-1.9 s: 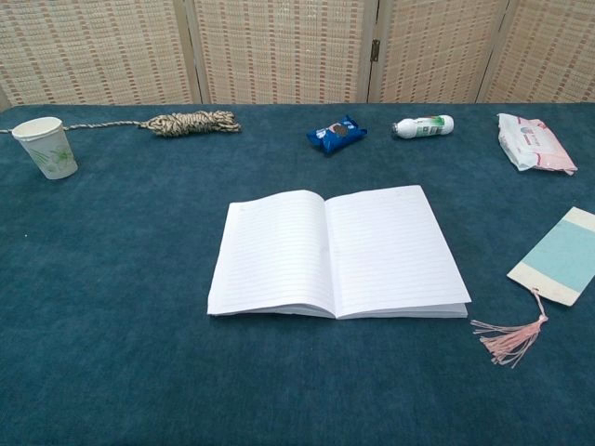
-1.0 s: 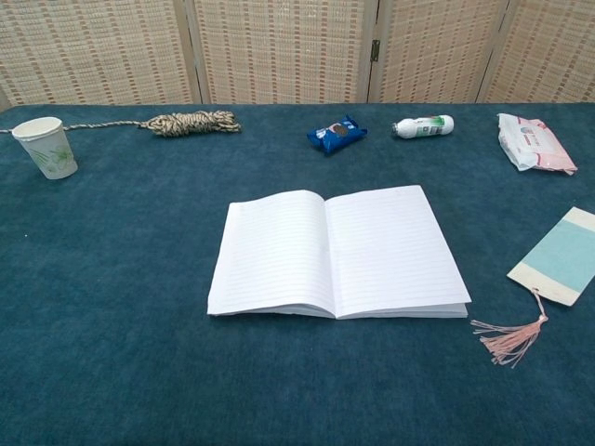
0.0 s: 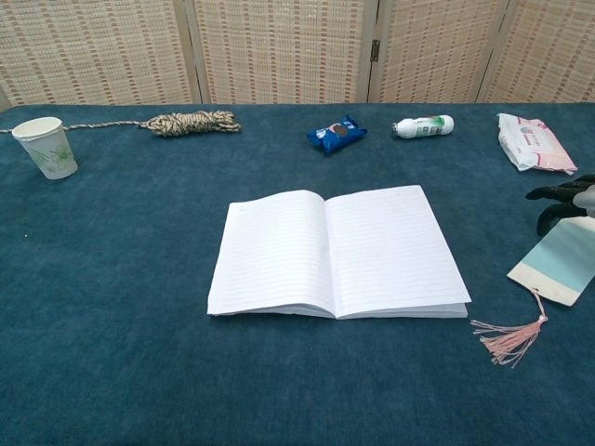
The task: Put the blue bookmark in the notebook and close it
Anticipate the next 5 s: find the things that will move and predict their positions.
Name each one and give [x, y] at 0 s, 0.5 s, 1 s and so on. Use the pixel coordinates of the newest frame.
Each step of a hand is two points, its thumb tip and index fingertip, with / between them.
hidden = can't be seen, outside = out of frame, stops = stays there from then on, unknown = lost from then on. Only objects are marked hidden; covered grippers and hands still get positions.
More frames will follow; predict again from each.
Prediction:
blue bookmark with pink tassel: [565, 256] [565, 256] [567, 256] [565, 245] [495, 195] [414, 223] [407, 248] [391, 254] [380, 254] [379, 252] [375, 253]
right robot hand: [593, 282]/[541, 233] [593, 289]/[528, 240] [591, 289]/[536, 244] [586, 278]/[536, 232] [521, 217]/[464, 175] [447, 236]/[378, 202] [439, 256]/[371, 238] [422, 265]/[359, 246] [409, 264]/[348, 248] [413, 261]/[346, 234] [423, 245]/[343, 180]

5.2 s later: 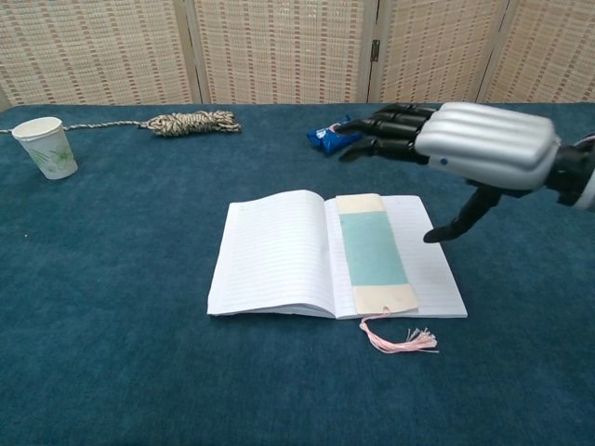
blue bookmark with pink tassel: [374, 253] [374, 253] [374, 253] [374, 253] [374, 253] [374, 253] [373, 253] [369, 252] [365, 251] [361, 249] [360, 248]
lined notebook with yellow and cream cover: [335, 256] [335, 256] [335, 256] [335, 256] [335, 256] [335, 256] [333, 254] [328, 251] [327, 244] [333, 235] [345, 232]
left robot hand: outside outside [72, 354]/[119, 287] [164, 343]/[199, 290] [216, 328]/[244, 283] [241, 324]/[264, 283] [246, 314]/[265, 272] [238, 296]/[256, 248] [243, 268]/[261, 212] [258, 235]/[277, 171] [273, 220]/[298, 152]

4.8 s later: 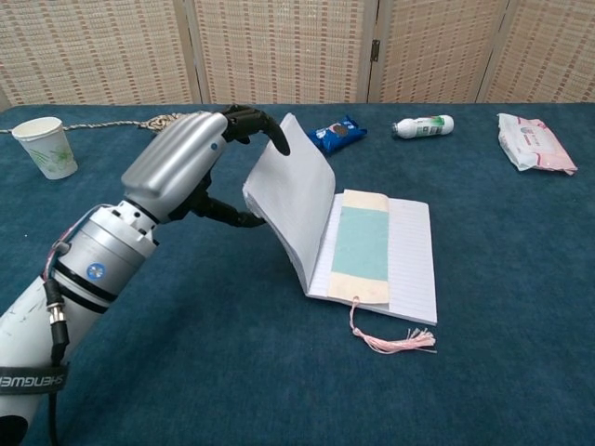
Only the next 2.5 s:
lined notebook with yellow and cream cover: [338, 230] [356, 237] [376, 253] stops
left robot hand: [266, 219]/[286, 153] [293, 226]/[321, 157] [345, 248]/[371, 183] [311, 249]/[340, 182] [152, 200]/[181, 128] outside

